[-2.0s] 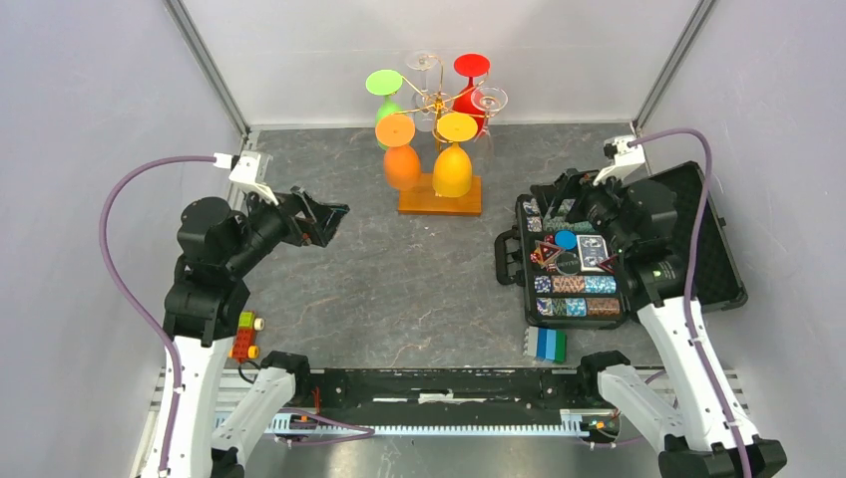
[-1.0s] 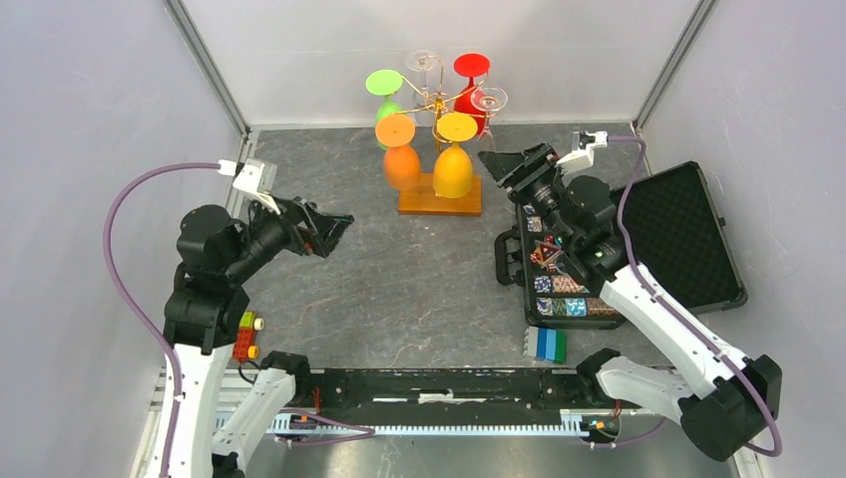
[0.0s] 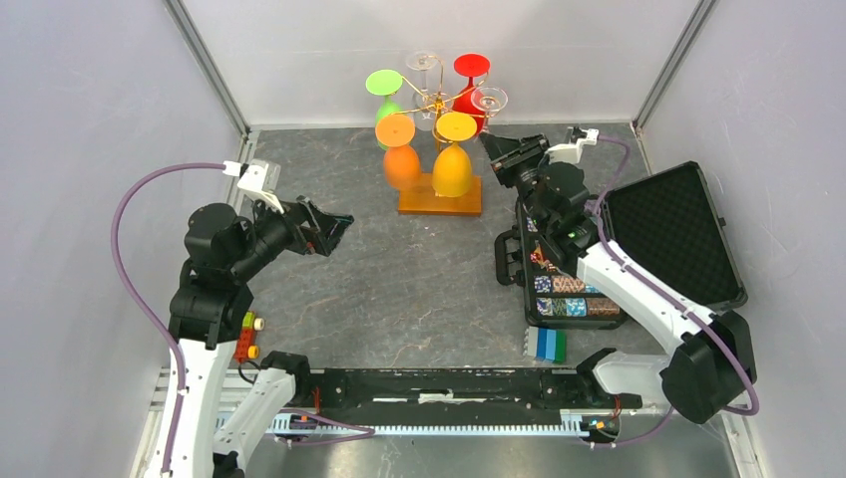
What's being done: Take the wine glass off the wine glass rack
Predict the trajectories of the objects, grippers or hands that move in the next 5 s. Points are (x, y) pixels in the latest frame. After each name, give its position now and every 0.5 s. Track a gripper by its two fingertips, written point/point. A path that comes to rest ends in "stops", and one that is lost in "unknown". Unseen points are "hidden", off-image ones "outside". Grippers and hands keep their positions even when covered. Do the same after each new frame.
yellow wine glass: (453, 157) (453, 156) (452, 153) (453, 153) (458, 149) (448, 153) (448, 137) (466, 141) (489, 182) (488, 204) (477, 213)
robot's left gripper: (317, 208)/(350, 215) (316, 208)/(350, 215) (316, 209)/(350, 216) (316, 209)/(350, 215) (314, 208)/(348, 214) (314, 208)/(348, 214) (314, 208)/(348, 214) (314, 208)/(348, 214) (329, 211)/(357, 213) (382, 231)/(385, 221) (427, 229)/(427, 220)
robot's right gripper: (482, 134)/(484, 138) (464, 119)/(470, 130) (464, 124)/(470, 134) (473, 125)/(474, 127) (472, 124)/(472, 124) (460, 128)/(460, 128) (458, 109)/(458, 109) (481, 113)/(481, 113) (511, 165)/(511, 165) (530, 196)/(530, 196) (521, 203)/(521, 203)

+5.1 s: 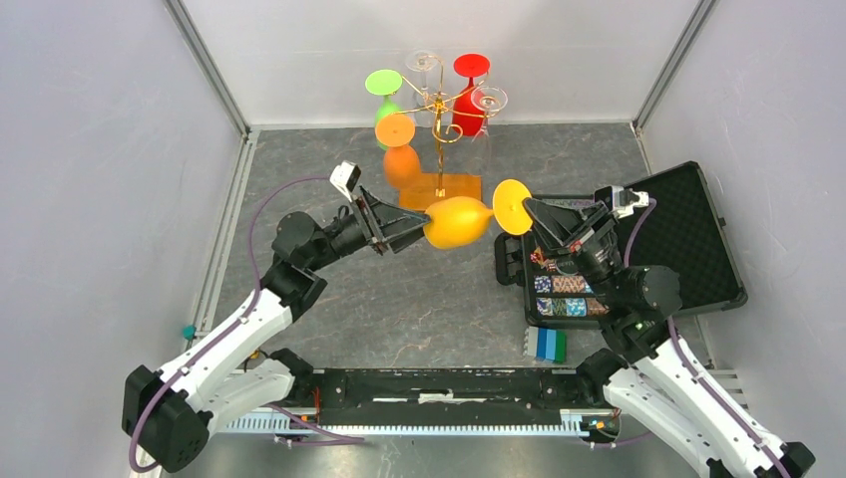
yellow wine glass: (475, 215) (467, 207) (459, 202) (449, 204) (407, 212) (356, 224) (308, 223) (289, 202) stops
robot's left gripper: (432, 225)/(429, 216) (425, 199)/(425, 199) (425, 193)/(424, 192) (429, 198)/(429, 198) (407, 193)/(407, 193) (361, 233)/(361, 233) (321, 208)/(321, 208) (302, 189)/(302, 189) (293, 187)/(299, 185) (282, 158)/(316, 145) (351, 151)/(366, 135)
robot's right gripper: (521, 199)/(521, 199) (526, 195)/(526, 195) (520, 193)/(520, 193) (513, 193)/(513, 193) (512, 192)/(503, 208) (562, 200)/(572, 220) (583, 207)/(597, 228) (590, 211)/(605, 232) (590, 211)/(606, 233) (586, 211)/(602, 232) (571, 209)/(589, 229)

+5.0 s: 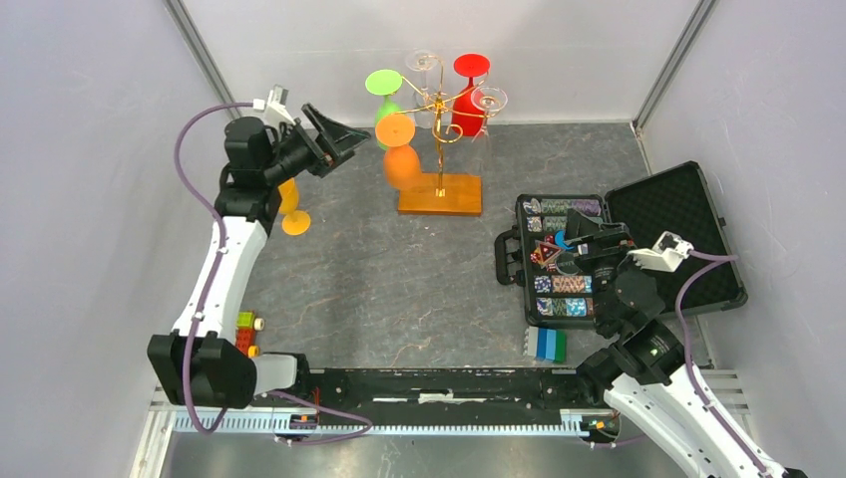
orange wine glass: (399, 153) (399, 153) (398, 151) (394, 145) (390, 136) (395, 140) (404, 159) (410, 172) (409, 180) (408, 183) (402, 162)
robot's left gripper: (354, 151)/(368, 135) (375, 141)/(381, 130) (384, 134)/(385, 131) (386, 130)/(386, 130) (379, 116)/(379, 116) (404, 109)/(404, 109) (403, 135)/(403, 135) (380, 164)/(380, 164) (361, 162)/(361, 162) (337, 167)/(337, 167) (345, 182)/(321, 166)
robot's right gripper: (570, 209)/(588, 229) (570, 209)/(588, 228) (570, 209)/(588, 228) (571, 209)/(589, 228) (574, 209)/(591, 228) (574, 208)/(593, 229) (560, 205)/(582, 222) (483, 212)/(497, 207) (442, 224)/(436, 200) (427, 214)/(426, 211) (421, 187)/(421, 187)

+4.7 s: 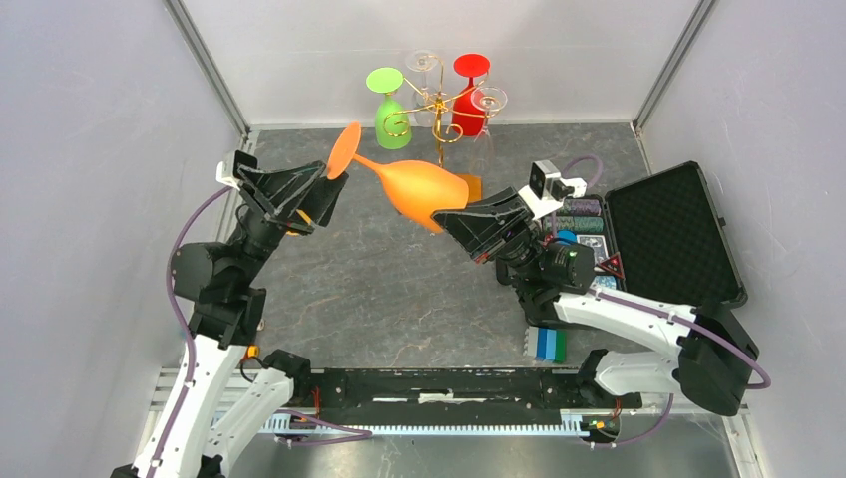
orange wine glass: (408, 184) (397, 142) (355, 198) (367, 229) (387, 247) (407, 264) (407, 264) (407, 264) (412, 261) (396, 226) (358, 208)
robot's left gripper: (344, 170)/(324, 160) (326, 209)/(334, 192) (245, 226)/(280, 203) (266, 219)/(303, 199) (278, 223)/(315, 205) (280, 221)/(315, 201) (299, 223)/(331, 205) (369, 248)/(396, 240) (391, 252)/(398, 252) (374, 218)/(374, 218) (328, 198)/(328, 198)
robot's right gripper: (433, 209)/(433, 209) (408, 167)/(408, 167) (342, 201)/(342, 201) (366, 240)/(366, 240) (408, 271)/(408, 271) (407, 273)/(409, 266) (404, 260)/(412, 241) (430, 216)/(446, 199) (441, 209)/(459, 195) (453, 205)/(472, 192) (469, 201)/(491, 189)

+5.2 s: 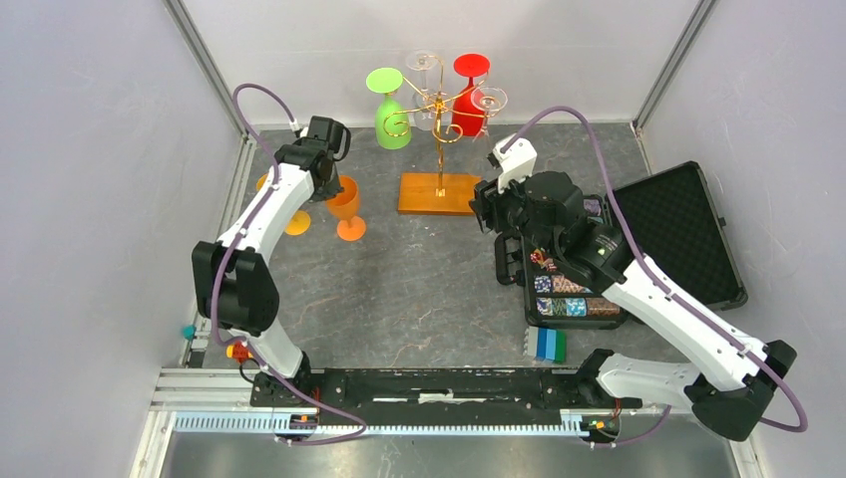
green wine glass: (390, 108) (390, 108) (390, 108) (390, 108) (390, 111) (389, 112) (384, 108) (387, 97) (393, 95) (398, 113) (356, 127)
robot's left gripper: (322, 198)/(322, 198) (314, 192)/(314, 192) (302, 172)/(321, 164) (333, 117)/(356, 94) (368, 107)/(376, 85) (372, 90)/(375, 79) (374, 82)/(374, 82) (373, 69)/(373, 69) (388, 62)/(388, 62) (392, 81)/(392, 81) (342, 92)/(342, 92)
robot's right gripper: (472, 199)/(495, 187) (477, 200)/(500, 188) (479, 200)/(504, 187) (477, 205)/(503, 192) (473, 213)/(498, 201) (474, 212)/(499, 200) (474, 212)/(499, 200) (474, 211)/(499, 199) (474, 211)/(499, 199) (473, 214)/(500, 200) (456, 228)/(486, 210)

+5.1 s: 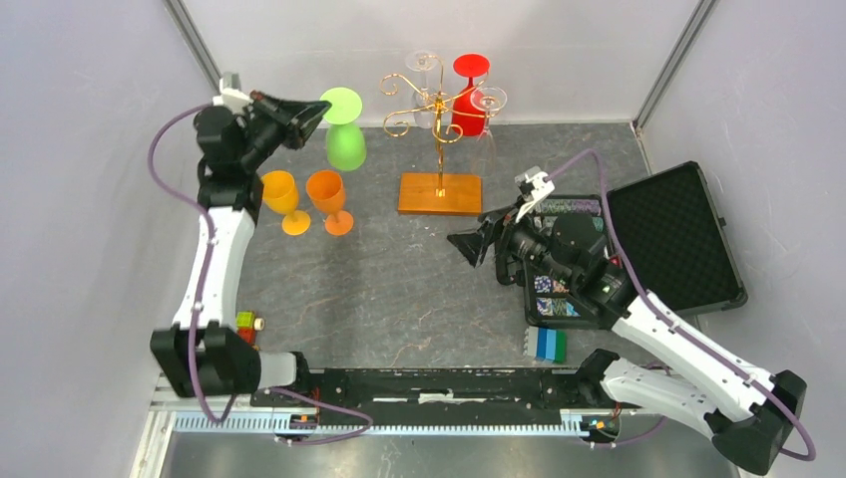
green wine glass: (344, 129) (357, 149) (361, 167) (366, 183) (380, 184) (399, 177) (401, 190) (388, 217) (384, 220) (385, 222) hidden
robot's left gripper: (330, 103)/(330, 103) (317, 129)/(317, 129) (305, 155)/(305, 155) (296, 168)/(296, 168) (313, 156)/(289, 153) (321, 170)/(330, 162) (280, 182)/(316, 176) (264, 181)/(304, 170) stops
robot's right gripper: (449, 233)/(476, 216) (438, 223)/(448, 204) (414, 225)/(411, 198) (413, 216)/(399, 186) (405, 207)/(405, 207) (418, 185)/(418, 185) (399, 200)/(399, 200) (390, 238)/(390, 238) (382, 238)/(382, 238) (378, 235)/(382, 227) (374, 217)/(374, 215)

